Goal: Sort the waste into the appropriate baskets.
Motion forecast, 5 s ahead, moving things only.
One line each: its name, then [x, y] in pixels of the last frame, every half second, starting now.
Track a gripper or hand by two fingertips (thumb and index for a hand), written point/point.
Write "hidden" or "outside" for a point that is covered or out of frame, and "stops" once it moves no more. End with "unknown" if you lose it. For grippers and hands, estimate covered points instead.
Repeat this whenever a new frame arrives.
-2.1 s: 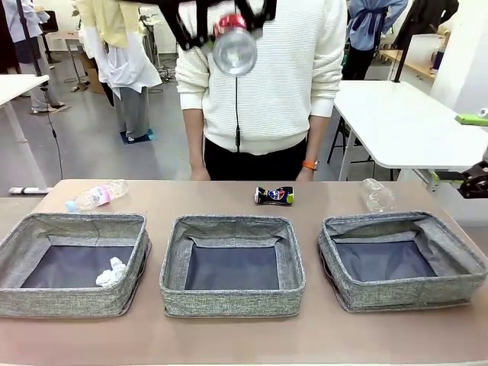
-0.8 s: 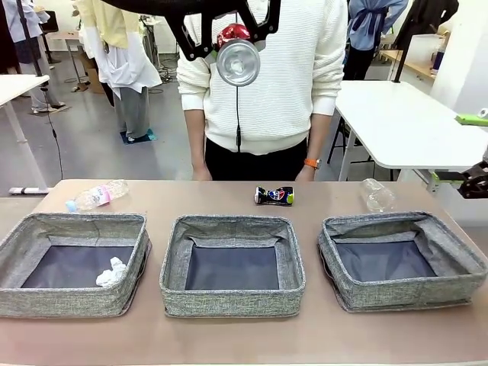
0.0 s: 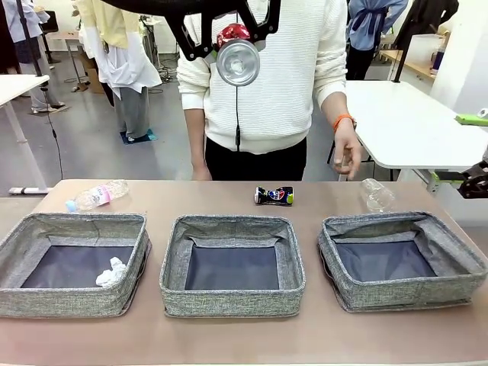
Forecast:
crushed red can: [236, 56] [236, 56] [236, 56] [346, 174] [385, 196] [395, 203] [380, 249] [371, 266] stops
hand on the left: [209, 189]/[202, 199] [209, 189]/[202, 199] [209, 189]/[202, 199] [210, 188]/[203, 198] [210, 189]/[203, 199] [209, 189]/[202, 199] [209, 189]/[202, 199] [207, 189]/[200, 199] [201, 190]/[194, 200] [189, 191]/[183, 201] [189, 192]/[183, 202]
hand on the right: [338, 164]/[350, 179] [341, 171]/[368, 188] [340, 171]/[367, 188] [341, 170]/[368, 186] [342, 171]/[368, 188] [341, 171]/[368, 188] [341, 168]/[368, 186] [339, 168]/[366, 183] [297, 152]/[302, 159] [288, 187]/[291, 197] [278, 189]/[281, 198]
robot's left gripper: [256, 73]/[236, 78] [256, 73]/[236, 78] [256, 73]/[236, 79] [366, 189]/[347, 188] [398, 209]/[384, 203] [408, 214]/[393, 209] [423, 215]/[383, 200] [427, 209]/[381, 194] [402, 177]/[354, 165] [258, 104]/[212, 111] [115, 84]/[95, 129]
robot's right gripper: [435, 174]/[456, 121] [435, 174]/[456, 121] [435, 174]/[456, 121] outside outside outside outside outside outside outside outside

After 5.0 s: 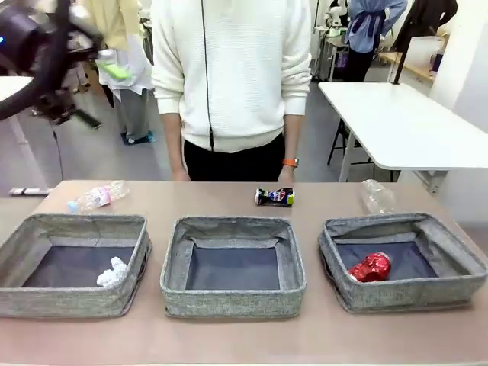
hand on the left: [189, 192]/[183, 202] [195, 191]/[189, 201] [201, 190]/[194, 200] [206, 189]/[199, 199] [207, 188]/[200, 198] [205, 189]/[199, 199] [207, 188]/[201, 197] stops
hand on the right: [278, 189]/[281, 198] [282, 188]/[286, 198] [287, 187]/[290, 198] [291, 187]/[294, 198] [291, 188]/[294, 198] [289, 187]/[292, 198] [287, 187]/[291, 197] [286, 186]/[289, 197] [278, 178]/[286, 185] [273, 161]/[283, 177] [269, 150]/[281, 172]
robot's left gripper: [115, 84]/[95, 129] [81, 106]/[67, 152] [81, 106]/[67, 152] [73, 117]/[61, 163] [51, 123]/[44, 168] [20, 129]/[22, 172] outside outside/[2, 177] stops

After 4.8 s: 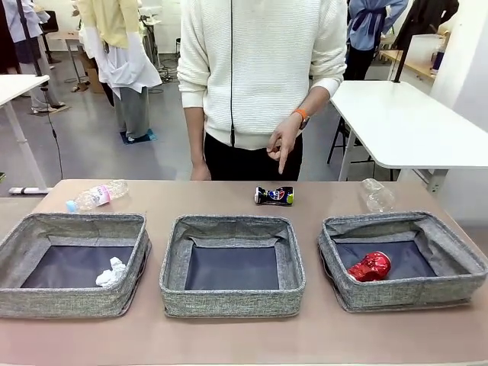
robot's right gripper: outside outside [373, 162]/[372, 128] [321, 185]/[310, 182] [327, 181]/[316, 179] [302, 167]/[291, 183] [299, 178]/[290, 194] [297, 180]/[289, 197] [286, 187]/[280, 205] [283, 192]/[277, 209] [277, 202]/[275, 212]

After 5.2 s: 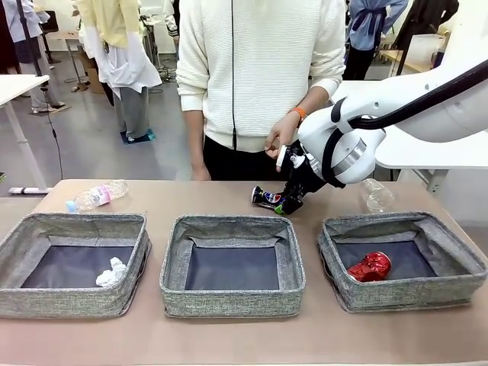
black Pepsi can: [271, 200] [305, 193] [339, 187] [332, 180] [321, 169] [288, 144] [250, 108] [249, 71] [250, 63] stops
hand on the left: [208, 190]/[201, 200] [206, 190]/[199, 200] [204, 190]/[197, 200] [197, 192]/[191, 201] [191, 193]/[185, 203] [190, 193]/[184, 203] [192, 192]/[186, 202] [205, 192]/[198, 201] stops
hand on the right: [266, 149]/[278, 171] [268, 151]/[271, 163] [269, 153]/[264, 155] [276, 171]/[275, 178] [281, 185]/[285, 196] [281, 186]/[285, 197] [283, 187]/[286, 197] [290, 187]/[293, 198] [288, 185]/[292, 194] [284, 181]/[288, 189] [279, 178]/[284, 184]
robot's right gripper: [275, 207]/[274, 208] [277, 202]/[275, 212] [341, 193]/[339, 203] [379, 175]/[366, 181] [339, 184]/[323, 190] [309, 165]/[289, 169] [249, 125]/[223, 123] [259, 81]/[230, 80] stops

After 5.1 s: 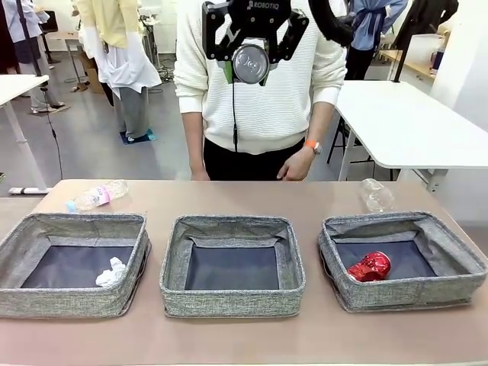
black Pepsi can: [250, 64] [264, 72] [278, 81] [292, 89] [397, 161] [415, 186] [399, 198] [366, 230] [352, 242] stops
hand on the left: [208, 192]/[201, 202] [207, 192]/[201, 202] [207, 192]/[200, 202] [206, 191]/[199, 201] [208, 190]/[201, 200] [207, 190]/[201, 200] [207, 190]/[201, 200] [207, 190]/[201, 200] [201, 191]/[194, 201] [190, 191]/[184, 201] [186, 193]/[180, 203]
hand on the right: [278, 177]/[283, 183] [298, 173]/[311, 182] [317, 169]/[340, 182] [336, 165]/[368, 181] [336, 163]/[368, 180] [333, 162]/[365, 178] [332, 162]/[363, 178] [331, 162]/[363, 177] [314, 170]/[337, 183] [287, 183]/[294, 194] [278, 187]/[281, 197]
robot's right gripper: [259, 82]/[230, 81] [259, 82]/[230, 81] [259, 82]/[230, 81] [302, 106]/[277, 104] [431, 192]/[408, 189] [418, 201]/[394, 197] [423, 199]/[392, 192] [427, 192]/[384, 183] [402, 186]/[367, 163] [392, 155]/[392, 104] [440, 146]/[457, 94]

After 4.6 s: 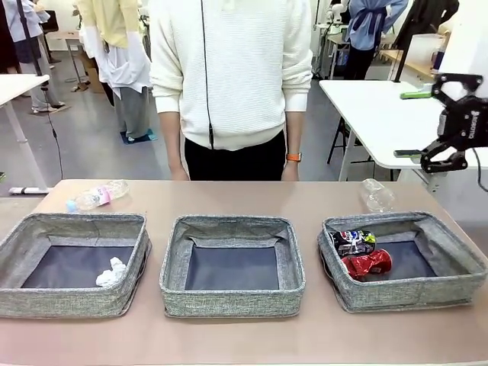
hand on the left: [188, 191]/[182, 201] [186, 193]/[180, 203] [188, 193]/[182, 203] [192, 192]/[186, 202] [196, 191]/[190, 201] stops
hand on the right: [281, 185]/[285, 196] [278, 187]/[282, 197] [279, 186]/[283, 197] [288, 182]/[295, 193] [323, 159]/[345, 172] [331, 155]/[358, 169] [332, 156]/[360, 170] stops
robot's right gripper: [397, 148]/[405, 96] [442, 157]/[452, 106] [440, 143]/[458, 91] [439, 143]/[458, 90] [439, 143]/[458, 90] [439, 143]/[458, 90] [439, 143]/[458, 90] [415, 165]/[413, 122] [411, 172]/[387, 148] [405, 188]/[380, 166] [415, 174]/[384, 166]

